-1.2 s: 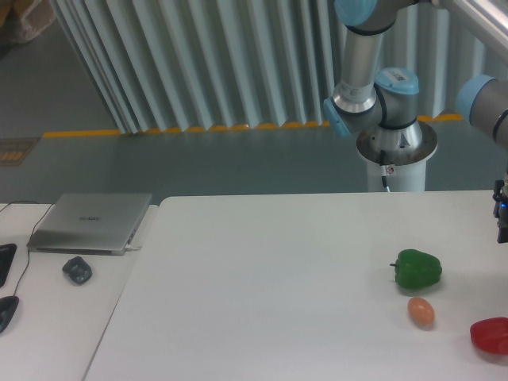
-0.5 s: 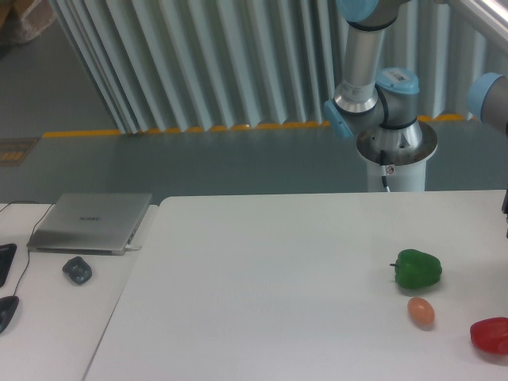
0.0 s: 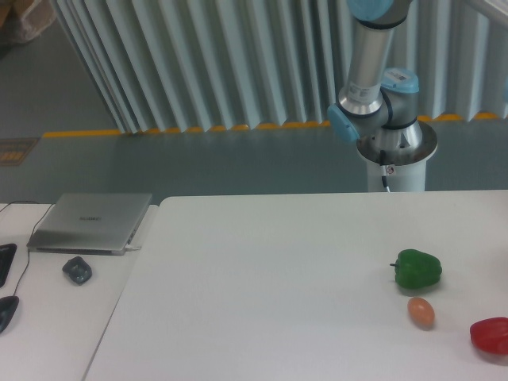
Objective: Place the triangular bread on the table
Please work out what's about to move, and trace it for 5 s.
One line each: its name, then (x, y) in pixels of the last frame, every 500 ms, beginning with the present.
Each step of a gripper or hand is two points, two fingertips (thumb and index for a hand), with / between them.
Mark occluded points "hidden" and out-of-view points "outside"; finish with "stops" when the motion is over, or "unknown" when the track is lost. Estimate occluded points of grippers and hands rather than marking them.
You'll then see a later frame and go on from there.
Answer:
black computer mouse: (6, 312) (6, 312) (6, 306) (6, 302) hidden hidden hidden hidden hidden hidden hidden
human hand: outside outside outside (3, 286)/(15, 282) (7, 276)/(18, 270) (8, 278)/(19, 272) stops
gripper: outside outside outside outside outside outside outside outside (478, 242)/(478, 242) (478, 256)/(457, 223) (492, 254)/(470, 220)

